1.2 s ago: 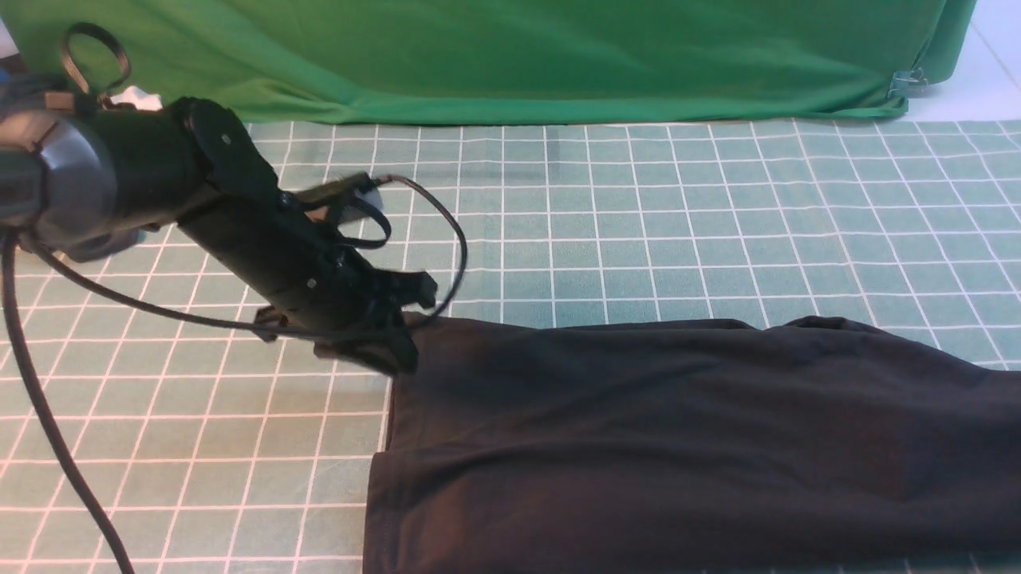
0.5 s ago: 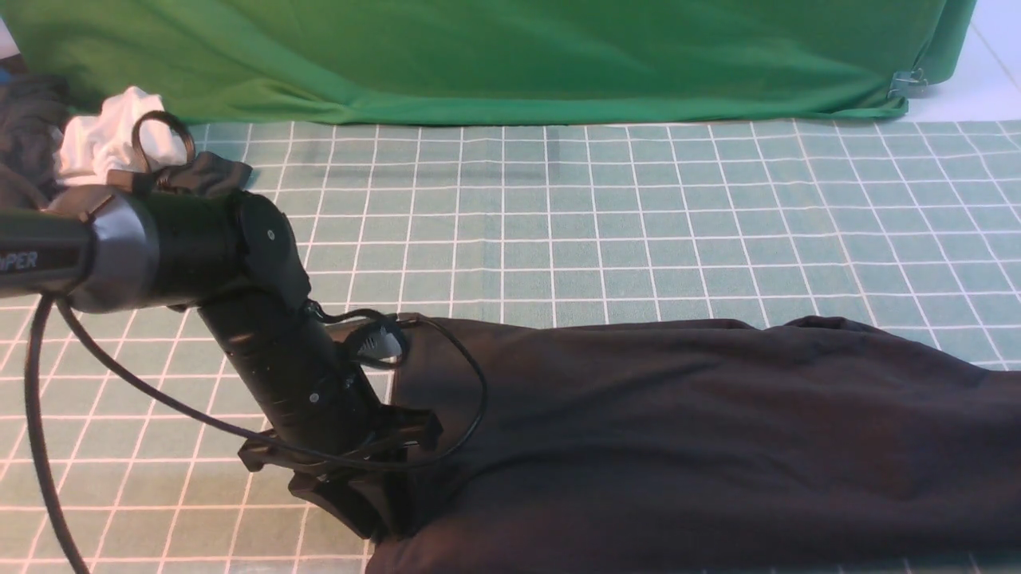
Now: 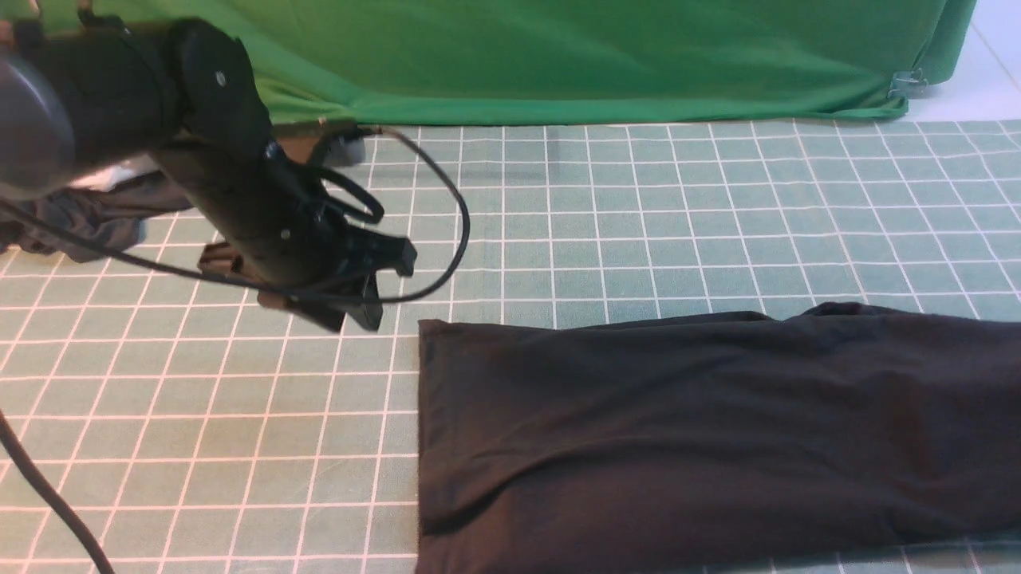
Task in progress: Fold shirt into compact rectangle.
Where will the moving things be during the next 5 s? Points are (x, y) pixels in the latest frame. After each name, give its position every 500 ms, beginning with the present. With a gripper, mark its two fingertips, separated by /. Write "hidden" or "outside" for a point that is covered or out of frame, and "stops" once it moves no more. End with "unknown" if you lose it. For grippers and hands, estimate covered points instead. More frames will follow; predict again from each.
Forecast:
dark gray shirt: (721, 438) (743, 435) (702, 427) (684, 436) (673, 442) stops
robot's left gripper: (344, 323)/(371, 323) (309, 253)/(335, 249) (314, 244)/(339, 238) (315, 243)/(340, 237) (315, 243)/(341, 237) (315, 242)/(341, 236) (315, 244)/(341, 238) (316, 257)/(317, 257) (316, 259)/(317, 259) (318, 257)/(320, 257) (313, 222)/(314, 222)
robot's right gripper: outside outside (789, 215)/(795, 215) (511, 360)/(547, 357) (674, 282)/(682, 279) outside outside outside outside outside outside

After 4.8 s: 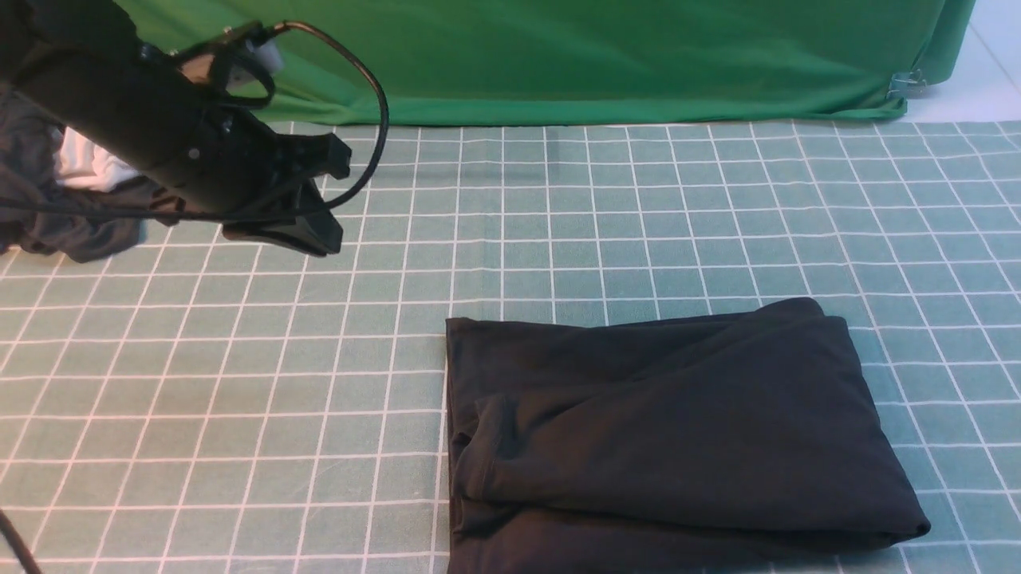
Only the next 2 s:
robot's left gripper: (329, 240)/(330, 240) (188, 102)/(190, 102) (93, 247)/(95, 248) (100, 435)/(103, 436) outside

